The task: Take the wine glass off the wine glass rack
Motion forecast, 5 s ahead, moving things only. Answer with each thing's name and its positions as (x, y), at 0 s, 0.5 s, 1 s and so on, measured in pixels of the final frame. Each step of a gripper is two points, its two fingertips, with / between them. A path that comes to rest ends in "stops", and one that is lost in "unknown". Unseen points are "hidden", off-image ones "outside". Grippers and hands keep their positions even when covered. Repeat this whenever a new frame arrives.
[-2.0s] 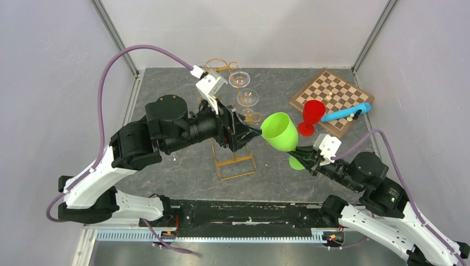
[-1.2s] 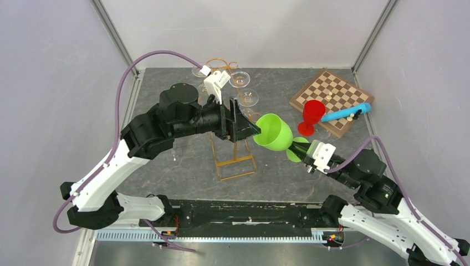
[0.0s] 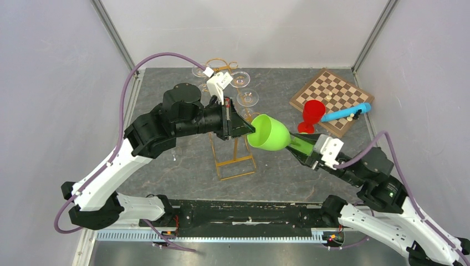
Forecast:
green plastic goblet: (276, 135) (267, 127) (231, 111) (179, 91) (163, 94) (154, 102) (145, 109) (142, 115) (146, 123) (150, 129) (150, 130)
robot's left gripper: (255, 130)/(255, 130) (248, 126)/(248, 126) (202, 105)/(202, 105) (157, 95)/(157, 95) (120, 101)/(120, 101) (126, 102)/(126, 102) (127, 110)/(127, 110) (127, 114)/(127, 114) (134, 126)/(134, 126) (140, 132)/(140, 132) (139, 133)/(140, 132)
robot's right gripper: (282, 142)/(288, 132) (292, 142)/(301, 126) (302, 145)/(312, 128) (294, 147)/(304, 132) (292, 149)/(301, 133) (287, 152)/(296, 136) (287, 154)/(295, 138) (286, 163)/(293, 146) (288, 170)/(294, 153) (290, 174)/(296, 157) (290, 174)/(296, 156)

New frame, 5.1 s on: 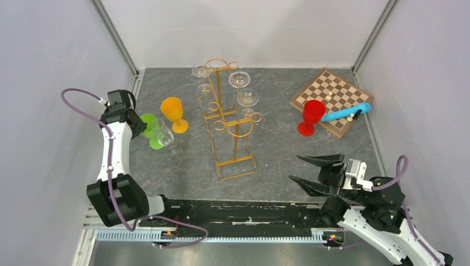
robot's left gripper: (138, 134)/(142, 131) (130, 126)/(141, 117) (136, 116)/(146, 107) (155, 94)/(162, 86) (184, 84)/(190, 76) (188, 81)/(194, 72) (192, 77)/(196, 71) (193, 70)/(195, 67) stops
robot's right gripper: (289, 174)/(296, 156) (287, 174)/(294, 154) (283, 167)/(291, 147) (282, 164)/(291, 145) (283, 163)/(293, 145) (283, 162)/(293, 145) (281, 162)/(292, 145) stops

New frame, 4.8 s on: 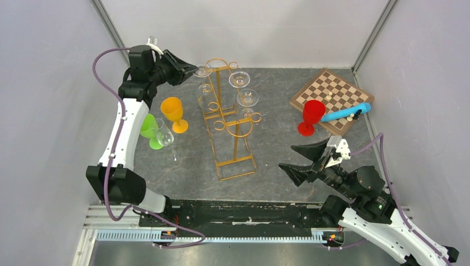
clear wide-bowled wine glass: (205, 87) (201, 84) (197, 83) (192, 81) (185, 77) (192, 75) (218, 77) (228, 86) (233, 98) (237, 107) (239, 104)
robot's left gripper: (195, 71)/(197, 68) (197, 69)/(197, 69) (195, 65)/(195, 65) (191, 63)/(191, 63) (184, 61)/(184, 61) (187, 55)/(187, 55) (212, 62)/(212, 62) (236, 100)/(236, 100) (238, 125)/(238, 125) (241, 130)/(241, 130) (245, 136)/(245, 136)
robot's right gripper: (279, 163)/(290, 146) (278, 163)/(289, 146) (278, 162)/(289, 146) (278, 162)/(289, 146) (278, 162)/(290, 145) (285, 154)/(301, 137) (283, 143)/(299, 128) (281, 133)/(295, 123) (264, 120)/(277, 115) (243, 121)/(254, 117) (235, 122)/(245, 119)

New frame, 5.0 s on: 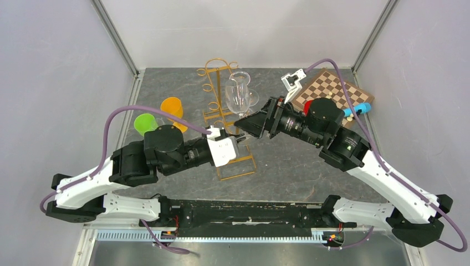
clear wide-bowled wine glass: (239, 104) (240, 102) (237, 101) (246, 111) (268, 127) (272, 132) (276, 137) (279, 141) (274, 138) (271, 138) (270, 139)
robot's left gripper: (245, 136)/(245, 136) (246, 137)/(246, 137) (246, 141)/(246, 141) (245, 135)/(250, 151) (251, 137)/(258, 159) (251, 135)/(259, 156) (248, 128)/(259, 141) (241, 124)/(252, 128) (245, 129)/(255, 133) (248, 131)/(254, 134) (251, 131)/(251, 131)
robot's right gripper: (236, 122)/(245, 119) (234, 122)/(239, 120) (235, 121)/(235, 121) (244, 129)/(244, 128) (271, 143)/(271, 143) (288, 149)/(288, 149) (290, 148)/(290, 148) (290, 144)/(290, 144) (283, 140)/(283, 140) (279, 140)/(280, 140) (279, 141)/(279, 141)

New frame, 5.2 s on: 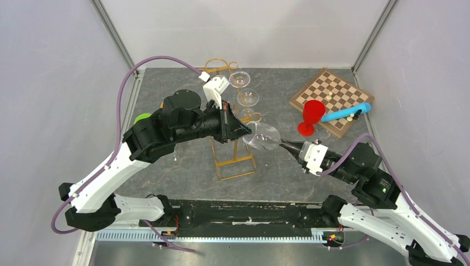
clear wide-bowled wine glass: (269, 139) (271, 141) (261, 151) (238, 156) (212, 160) (196, 154) (189, 153) (184, 153) stops
robot's left gripper: (251, 131)/(251, 131) (251, 132)/(251, 132) (244, 141)/(244, 141) (220, 151)/(220, 151) (197, 153)/(197, 153) (183, 148)/(183, 148) (176, 147)/(176, 147) (174, 148)/(174, 148) (175, 147)/(175, 147) (175, 147)/(175, 147) (173, 141)/(177, 141)
robot's right gripper: (279, 141)/(279, 141) (280, 144)/(284, 134) (290, 144)/(298, 130) (293, 144)/(301, 129) (291, 145)/(299, 130) (289, 148)/(298, 133) (291, 150)/(299, 135) (292, 151)/(301, 135) (295, 152)/(305, 135) (294, 153)/(307, 133) (293, 136)/(310, 118)

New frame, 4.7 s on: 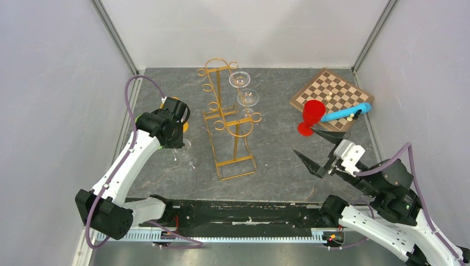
clear slender wine glass: (248, 104) (248, 104) (248, 104) (248, 104) (248, 104) (248, 104) (246, 100) (246, 100) (248, 98) (253, 97) (260, 98)
robot's left gripper: (173, 147)/(177, 147) (173, 137)/(177, 137) (178, 134)/(184, 134) (182, 136)/(189, 137) (182, 138)/(191, 139) (181, 139)/(191, 140) (181, 139)/(190, 140) (180, 139)/(189, 140) (180, 139)/(189, 140) (179, 139)/(189, 140) (181, 135)/(191, 137)
robot's right gripper: (293, 148)/(308, 128) (290, 125)/(309, 110) (267, 108)/(286, 100) (267, 89)/(283, 88) (254, 93)/(265, 94) (250, 95)/(257, 95) (252, 94)/(253, 94) (251, 92)/(252, 92) (255, 89)/(255, 89) (259, 87)/(259, 87) (267, 90)/(267, 90)

